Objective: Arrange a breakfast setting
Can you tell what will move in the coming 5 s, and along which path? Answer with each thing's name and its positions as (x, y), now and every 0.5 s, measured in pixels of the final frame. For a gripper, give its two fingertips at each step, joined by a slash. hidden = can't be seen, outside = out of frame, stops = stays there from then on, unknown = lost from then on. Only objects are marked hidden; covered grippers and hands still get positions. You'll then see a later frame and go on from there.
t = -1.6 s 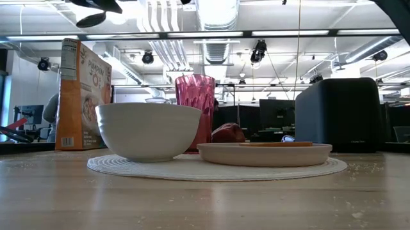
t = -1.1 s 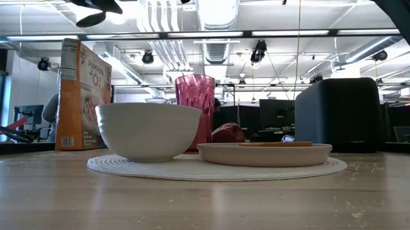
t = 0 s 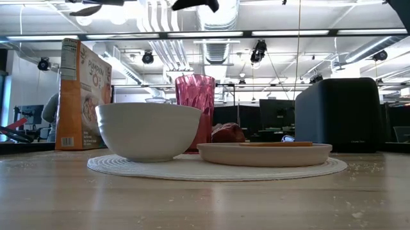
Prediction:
metal spoon with orange-pink handle: (91, 7) (66, 15) (29, 26) (19, 63) (44, 96) (57, 101) (75, 97) (80, 96) (80, 95) (69, 93) (62, 112)
robot's left gripper: (123, 4)/(123, 4) (102, 18)/(102, 18) (45, 47)/(45, 47) (45, 87)/(45, 87) (69, 108)/(69, 108) (81, 110)/(81, 110) (89, 107)/(89, 107) (92, 108)/(92, 108) (91, 107)/(91, 107) (91, 107)/(91, 107) (82, 125)/(82, 125)
robot's right gripper: outside/(176, 4) outside/(195, 6) (210, 9)/(213, 15) (238, 16)/(240, 21) (258, 15)/(257, 18) (270, 1)/(269, 5) (291, 35)/(290, 39) (301, 58)/(299, 62) (304, 63)/(302, 67) (305, 70)/(303, 71) (305, 68)/(303, 70)

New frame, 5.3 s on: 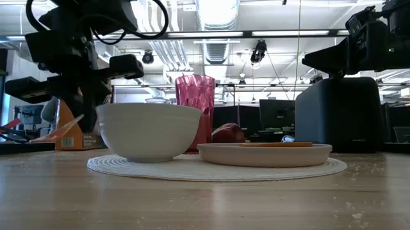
metal spoon with orange-pink handle: (61, 131) (79, 142) (87, 154) (86, 158) stops
robot's left gripper: (88, 133)/(88, 133) (100, 139)/(100, 139) (110, 143)/(108, 144) (115, 138)/(106, 141) (108, 87)/(98, 91) (117, 63)/(108, 67) (121, 28)/(114, 33) (107, 44)/(103, 47) (103, 62)/(98, 64) (101, 52)/(96, 53) (102, 53)/(97, 54)

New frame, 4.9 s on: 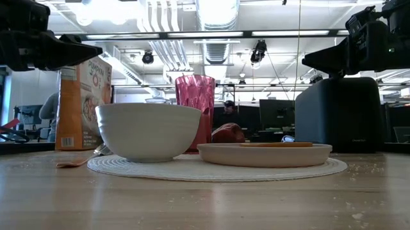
robot's left gripper: (102, 53)/(97, 53) (103, 58)/(98, 59) (103, 61)/(98, 62) (104, 63)/(98, 65) stops
robot's right gripper: (305, 68)/(303, 71) (305, 68)/(303, 71) (305, 68)/(303, 70) (308, 53)/(306, 56) (309, 49)/(307, 52) stops

